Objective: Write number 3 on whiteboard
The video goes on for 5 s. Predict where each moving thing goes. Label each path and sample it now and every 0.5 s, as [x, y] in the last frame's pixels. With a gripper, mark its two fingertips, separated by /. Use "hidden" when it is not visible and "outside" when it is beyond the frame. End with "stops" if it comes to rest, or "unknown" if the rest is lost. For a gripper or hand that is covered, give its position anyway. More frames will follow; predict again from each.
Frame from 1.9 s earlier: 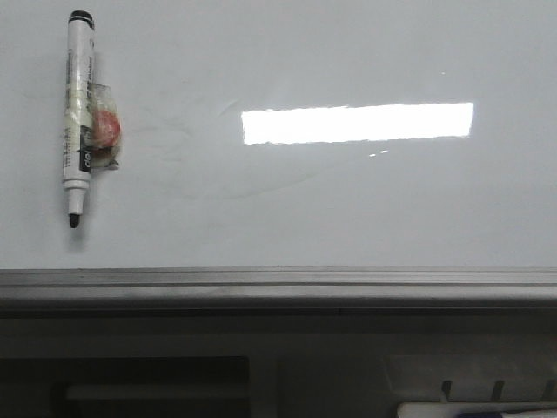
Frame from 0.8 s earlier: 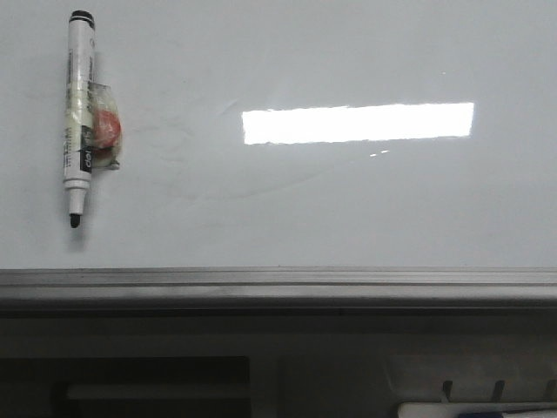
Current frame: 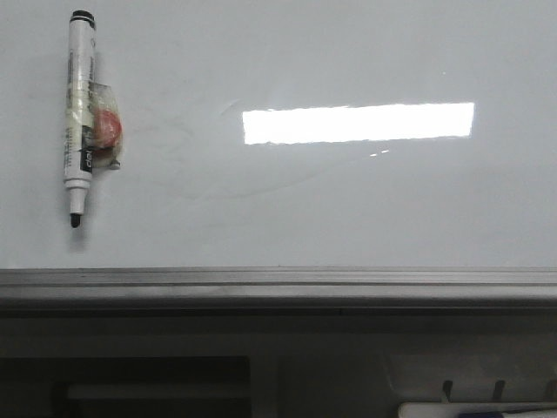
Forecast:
white marker with taped red magnet: [79, 119] [79, 119] [79, 119] [79, 119] [79, 119] [79, 119] [79, 119] [88, 117] [108, 127] [163, 106] [198, 118]
left gripper: outside outside outside outside outside [96, 139]/[63, 144] [112, 157]/[77, 149] [113, 176]/[86, 160] [114, 199]/[90, 182] [135, 201]/[117, 168] [152, 211]/[138, 169]

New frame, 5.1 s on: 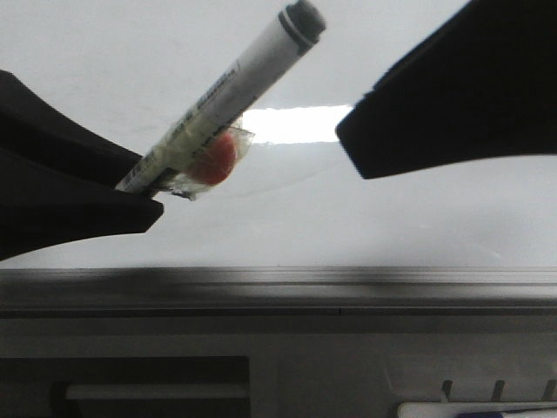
white marker with taped red magnet: [204, 123] [205, 123] [205, 124] [228, 84] [251, 44] [274, 3] [281, 30] [297, 56] [272, 121] [272, 58] [218, 56]
left gripper: [155, 214]/[141, 170] [156, 215]/[142, 171] [157, 216]/[144, 172] [121, 158]/[104, 127] [85, 100]/[65, 82] [50, 42]/[26, 37] [50, 42]/[26, 37] [50, 42]/[26, 37] [50, 43]/[26, 38] [75, 91]/[40, 43] [139, 138]/[104, 74]
right gripper: [350, 153]/[370, 106] [275, 151]/[292, 112] [200, 148]/[213, 118] [229, 99]/[241, 78] [258, 49]/[270, 39] [287, 0]/[298, 0] [292, 24]/[304, 17] [303, 48]/[318, 35] [273, 117]/[289, 103] [282, 45]/[299, 34] [229, 44]/[250, 31]

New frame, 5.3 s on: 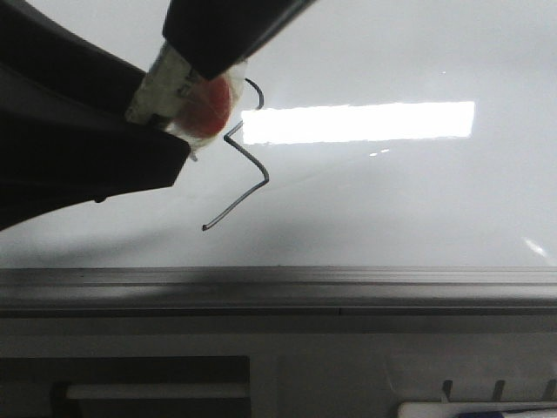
white marker with taped red magnet: [176, 70] [144, 54] [113, 64] [89, 155] [92, 152] [93, 145] stops
left gripper: [181, 164]/[150, 98] [158, 143]/[125, 102] [135, 142]/[99, 121] [117, 205]/[79, 179] [125, 196]/[86, 174] [126, 160]/[81, 158] [114, 125]/[66, 148] outside outside outside outside

